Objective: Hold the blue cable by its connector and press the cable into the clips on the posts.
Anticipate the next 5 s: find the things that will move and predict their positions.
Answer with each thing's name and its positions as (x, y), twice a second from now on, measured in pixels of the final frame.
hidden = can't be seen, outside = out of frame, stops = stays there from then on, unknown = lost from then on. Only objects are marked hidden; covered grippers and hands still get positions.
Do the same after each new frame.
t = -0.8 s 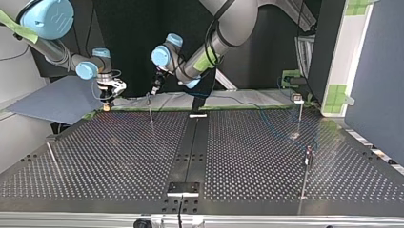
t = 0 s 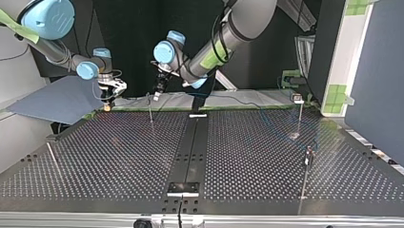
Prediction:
robot's left gripper: (157, 96) (162, 91) (168, 84) (175, 79) (182, 74) (191, 68) (200, 59) (206, 51) (215, 45) (219, 41) (219, 41)

